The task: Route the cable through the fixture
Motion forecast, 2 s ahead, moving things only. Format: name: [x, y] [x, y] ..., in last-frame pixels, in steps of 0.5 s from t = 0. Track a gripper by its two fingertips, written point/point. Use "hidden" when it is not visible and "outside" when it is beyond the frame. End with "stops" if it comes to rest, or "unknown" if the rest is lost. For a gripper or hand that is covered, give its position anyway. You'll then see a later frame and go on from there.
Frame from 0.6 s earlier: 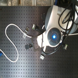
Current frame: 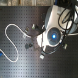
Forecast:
robot's right gripper: [47, 37]/[48, 37] [47, 35]/[47, 35] [45, 32]/[45, 31] [42, 29]/[43, 29] [41, 27]/[42, 27]

